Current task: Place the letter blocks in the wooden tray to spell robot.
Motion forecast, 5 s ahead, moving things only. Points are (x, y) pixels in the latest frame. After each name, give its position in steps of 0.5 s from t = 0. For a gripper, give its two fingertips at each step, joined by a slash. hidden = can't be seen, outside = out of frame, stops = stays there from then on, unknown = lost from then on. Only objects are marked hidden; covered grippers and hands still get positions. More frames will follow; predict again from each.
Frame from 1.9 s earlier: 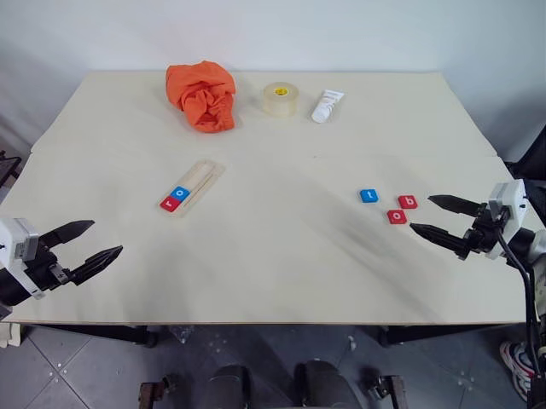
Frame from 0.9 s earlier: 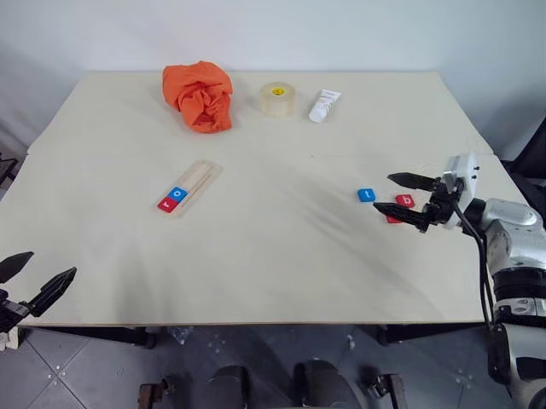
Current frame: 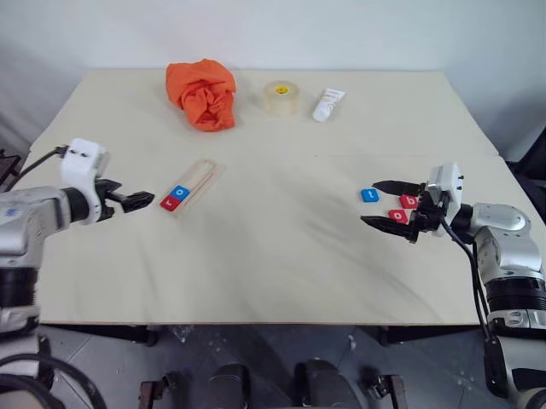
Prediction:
wooden tray: (194, 187) (194, 187) (197, 187) (205, 184) (259, 201) (304, 224) (312, 235) (319, 245) stops
red letter r block: (170, 203) (170, 203) (173, 202) (181, 199) (230, 210) (271, 227) (278, 234) (285, 241) stops
blue letter o block: (180, 193) (180, 192) (183, 192) (191, 190) (243, 204) (288, 224) (295, 233) (301, 242) stops
left gripper: (122, 184)/(154, 196) (152, 190)/(178, 200) (167, 194)/(193, 205) (175, 191)/(199, 206) (227, 200)/(243, 223) (270, 210)/(281, 241) (274, 209)/(284, 243) (279, 208)/(288, 244) (242, 222)/(254, 261) (222, 218)/(232, 259) (221, 214)/(230, 255)
right gripper: (372, 185)/(360, 217) (373, 184)/(361, 216) (374, 183)/(362, 216) (374, 184)/(362, 217) (383, 196)/(373, 232) (397, 206)/(386, 242) (405, 207)/(390, 241) (414, 207)/(395, 239) (424, 223)/(395, 240) (438, 214)/(406, 225) (442, 197)/(409, 207)

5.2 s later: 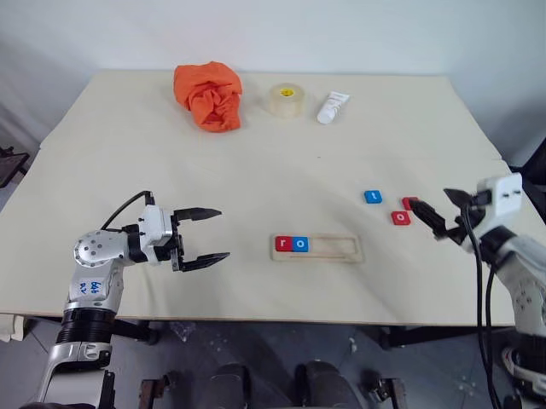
red letter b block: (411, 204) (408, 202) (409, 202) (414, 203) (422, 204) (409, 227) (399, 238) (388, 250) (388, 249) (388, 248) (378, 239)
left gripper: (222, 212)/(230, 253) (221, 210)/(231, 250) (221, 210)/(231, 251) (223, 210)/(232, 250) (227, 211)/(234, 251) (228, 212)/(236, 252) (229, 213)/(236, 253) (229, 214)/(236, 254) (228, 218)/(235, 259) stops
right gripper: (443, 189)/(409, 200) (430, 186)/(399, 193) (422, 196)/(396, 199) (425, 200)/(401, 201) (433, 201)/(411, 204) (421, 217)/(399, 227) (413, 220)/(392, 238) (404, 223)/(386, 250) (395, 227)/(388, 254) (391, 235)/(389, 256) (380, 231)/(380, 249)

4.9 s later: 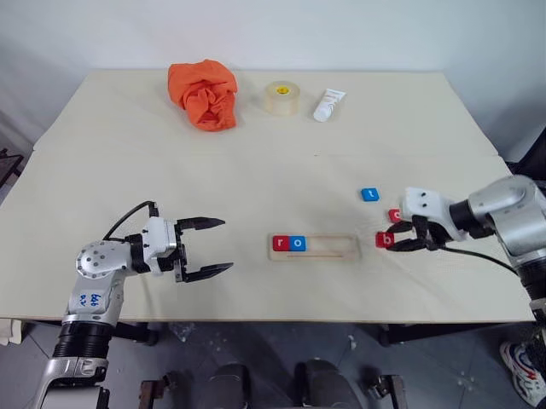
red letter b block: (385, 239) (353, 239) (322, 238) (315, 240) (317, 243) (316, 244) (314, 243) (316, 244) (314, 244) (317, 244) (318, 245)
left gripper: (225, 222)/(234, 263) (229, 222)/(236, 264) (234, 222)/(238, 265) (234, 220)/(239, 263) (234, 217)/(239, 260) (234, 213)/(240, 255) (235, 207)/(241, 248) stops
right gripper: (386, 231)/(386, 249) (355, 230)/(355, 248) (323, 229)/(324, 247) (316, 228)/(319, 252) (319, 227)/(323, 259) (359, 217)/(356, 250) (434, 208)/(416, 234) (443, 216)/(425, 241) (429, 210)/(406, 232) (419, 218)/(387, 225) (413, 228)/(390, 233)

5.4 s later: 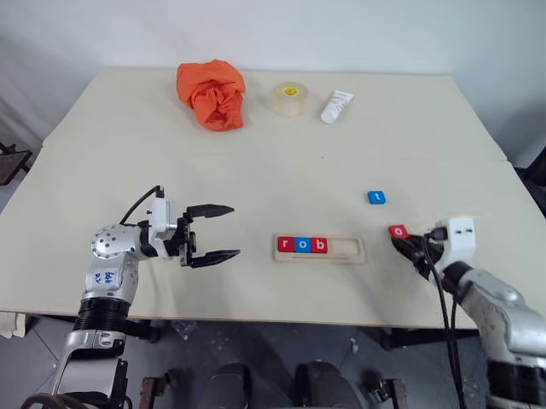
red letter o block: (398, 232) (394, 248) (389, 248) (389, 248) (390, 249) (376, 234) (346, 245) (337, 243) stops
right gripper: (409, 236)/(392, 239) (404, 252)/(386, 255) (406, 248)/(376, 257) (404, 236)/(391, 263) (394, 232)/(393, 260) (379, 224)/(378, 244) (349, 237)/(349, 255) (340, 234)/(340, 253) (335, 231)/(337, 257) (340, 228)/(342, 255) (348, 238)/(347, 243)

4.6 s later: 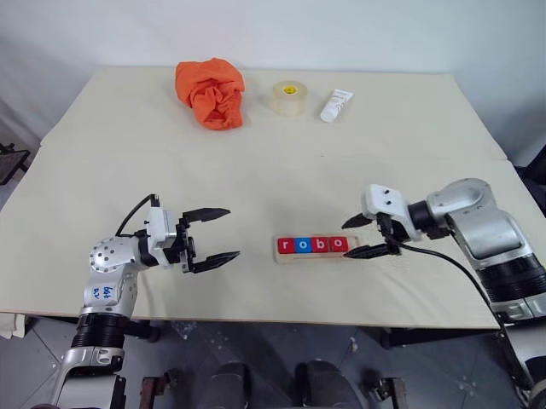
red letter o block: (339, 244) (337, 244) (338, 244) (337, 244) (337, 244) (337, 243) (334, 244) (331, 244) (327, 242) (332, 244) (332, 244)
right gripper: (342, 228)/(343, 255) (346, 238)/(345, 243) (337, 240)/(336, 245) (347, 238)/(346, 242) (343, 239)/(342, 243) (349, 244)/(348, 248) (351, 237)/(350, 240) (376, 219)/(369, 227) (415, 202)/(392, 223) (381, 182)/(352, 195) (384, 189)/(356, 196)

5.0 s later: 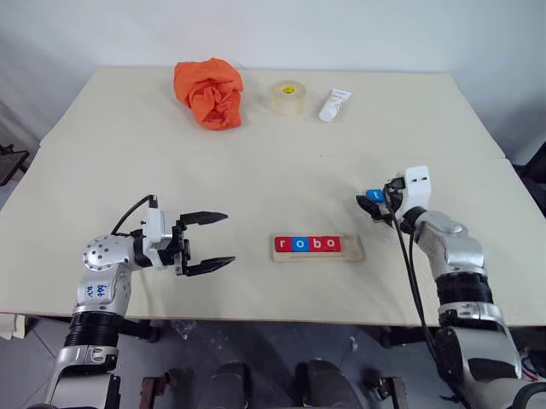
blue letter t block: (375, 196) (376, 201) (393, 240) (395, 242) (394, 240) (397, 239) (375, 233) (362, 245) (348, 241) stops
left gripper: (228, 216)/(235, 257) (232, 214)/(238, 256) (237, 230)/(238, 273) (238, 224)/(240, 268) (241, 225)/(243, 268) (235, 229)/(241, 271) (235, 226)/(242, 268) (242, 222)/(248, 263) (241, 228)/(247, 269) stops
right gripper: (384, 189)/(356, 196) (386, 199)/(368, 204) (404, 240)/(385, 244) (409, 239)/(375, 253) (404, 218)/(390, 248) (399, 227)/(398, 253) (380, 225)/(378, 243) (365, 236)/(365, 255) (351, 233)/(352, 251) (350, 230)/(353, 256) (354, 222)/(357, 251)

